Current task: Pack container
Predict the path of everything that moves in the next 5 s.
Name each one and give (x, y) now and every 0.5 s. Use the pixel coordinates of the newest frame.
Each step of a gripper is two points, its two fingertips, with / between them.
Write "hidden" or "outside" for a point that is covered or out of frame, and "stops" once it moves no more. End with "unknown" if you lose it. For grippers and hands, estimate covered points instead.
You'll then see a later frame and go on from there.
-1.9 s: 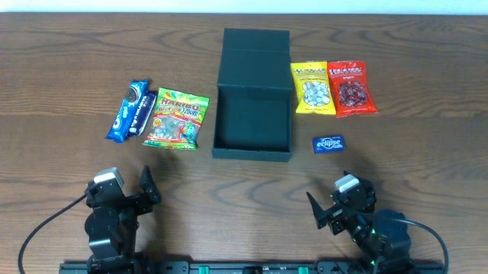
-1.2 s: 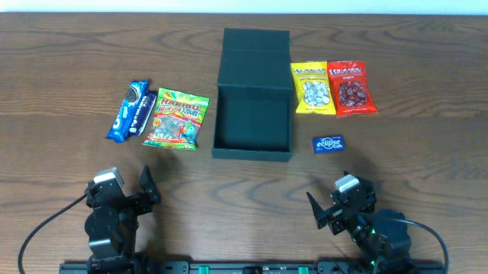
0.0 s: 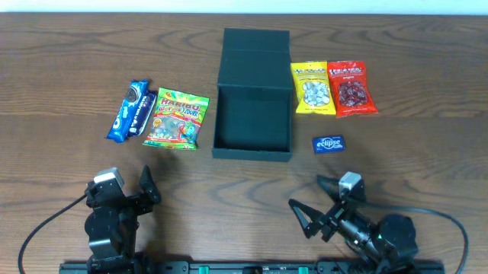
left gripper: (146, 166)/(99, 177) (146, 166)/(99, 177) (146, 166)/(99, 177) (146, 166)/(99, 177) (146, 166)/(99, 177) (146, 165)/(100, 177) (156, 146)/(98, 151) (178, 135)/(123, 133) (200, 123)/(149, 115) (192, 124)/(155, 117) (191, 124)/(159, 117)
right gripper: (290, 200)/(318, 177) (291, 178)/(321, 165) (295, 139)/(330, 132) (296, 95)/(335, 93) (301, 77)/(335, 75) (300, 86)/(336, 83) (307, 80)/(347, 78) (312, 81)/(352, 78) (316, 82)/(356, 79) (316, 82)/(356, 79) (323, 81)/(362, 79)

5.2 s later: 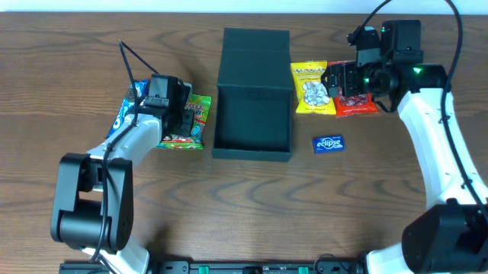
green Haribo gummy bag: (181, 120) (182, 119) (183, 116) (185, 94) (208, 98) (194, 113) (191, 115) (191, 114) (191, 113) (191, 113) (208, 114)
left gripper: (191, 123)/(160, 117) (193, 115)/(155, 110) (191, 117)/(171, 114) (187, 97)/(171, 94) (206, 93)/(191, 89) (227, 106)/(188, 94) (232, 110)/(187, 98) (224, 111)/(184, 102) (212, 111)/(179, 105) (201, 111)/(175, 108) (215, 114)/(194, 109)
right gripper: (326, 80)/(365, 78) (326, 80)/(366, 78) (326, 80)/(366, 78) (349, 75)/(392, 75) (354, 75)/(397, 75) (355, 78)/(398, 78) (355, 78)/(398, 78) (354, 78)/(398, 78) (354, 79)/(398, 79) (354, 79)/(397, 79) (356, 83)/(400, 83)

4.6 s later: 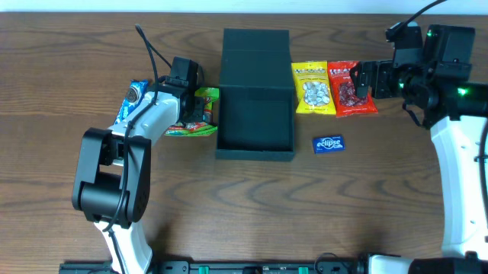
green Haribo gummy bag: (191, 112) (214, 115) (237, 117) (249, 120) stops
left gripper: (200, 111)/(177, 108) (221, 115)/(201, 110) (243, 119)/(224, 112) (253, 115)/(229, 105) (251, 102)/(212, 89) (218, 88)/(169, 80) (177, 85)/(127, 83) (151, 94)/(112, 92) (145, 100)/(116, 97) (147, 96)/(113, 94) (150, 87)/(106, 88)
right gripper: (354, 79)/(397, 79) (357, 84)/(401, 85) (360, 89)/(404, 91) (362, 92)/(406, 93) (360, 91)/(404, 93) (348, 77)/(391, 78) (337, 67)/(380, 67) (334, 67)/(376, 67) (328, 67)/(369, 67) (316, 73)/(352, 72) (305, 84)/(332, 82)

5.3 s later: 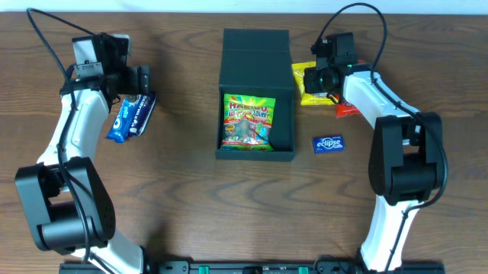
yellow candy bag: (316, 83) (303, 58) (264, 78) (248, 94) (248, 103) (246, 107) (253, 113) (258, 116) (257, 116) (255, 113) (252, 109)
right gripper: (307, 81)/(326, 79) (302, 64)/(318, 59) (268, 78)/(280, 80) (252, 91)/(263, 97) (251, 100)/(263, 104) (248, 107)/(262, 112) (243, 113)/(266, 118) (243, 116)/(271, 123) (249, 113)/(275, 123) (250, 110)/(272, 119) (249, 107)/(268, 115)

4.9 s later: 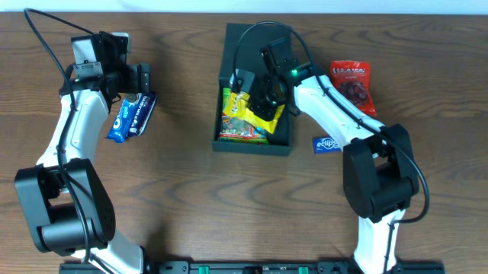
green Haribo gummy bag: (246, 116) (244, 113) (243, 111) (243, 109) (242, 108) (242, 107) (242, 107) (242, 107) (243, 108) stops
yellow candy bag: (254, 111) (245, 104) (243, 102) (243, 101) (243, 100) (244, 97) (244, 95) (244, 95) (246, 96) stops
right gripper: (251, 107)/(270, 116) (245, 106)/(264, 112) (243, 107)/(262, 112) (241, 109)/(261, 114) (240, 110)/(260, 115) (263, 88)/(298, 86) (276, 80)/(314, 80) (271, 96)/(298, 95) (277, 107)/(293, 110) stops

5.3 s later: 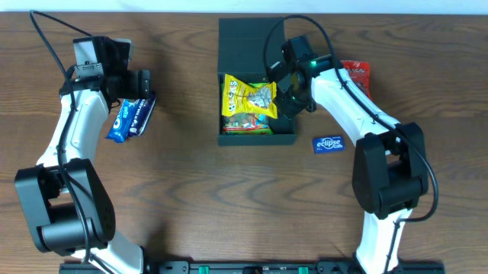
blue Oreo pack: (127, 111) (127, 112) (127, 112) (125, 109) (120, 93) (150, 89) (205, 94) (260, 99) (279, 103) stops
left gripper: (149, 84)/(101, 86) (147, 89)/(108, 90) (144, 95)/(114, 94) (141, 97)/(118, 94) (131, 81)/(111, 81) (159, 77)/(141, 78) (213, 82)/(195, 83) (267, 87)/(250, 88) (293, 86)/(266, 89) (287, 97)/(263, 94) (282, 106)/(263, 97)
right gripper: (279, 104)/(294, 113) (285, 87)/(310, 92) (291, 69)/(327, 70) (303, 53)/(347, 52) (337, 43)/(379, 48) (360, 43)/(401, 51) (376, 48)/(415, 60) (392, 53)/(430, 68) (397, 56)/(435, 72) (396, 60)/(433, 75) (395, 62)/(432, 78)

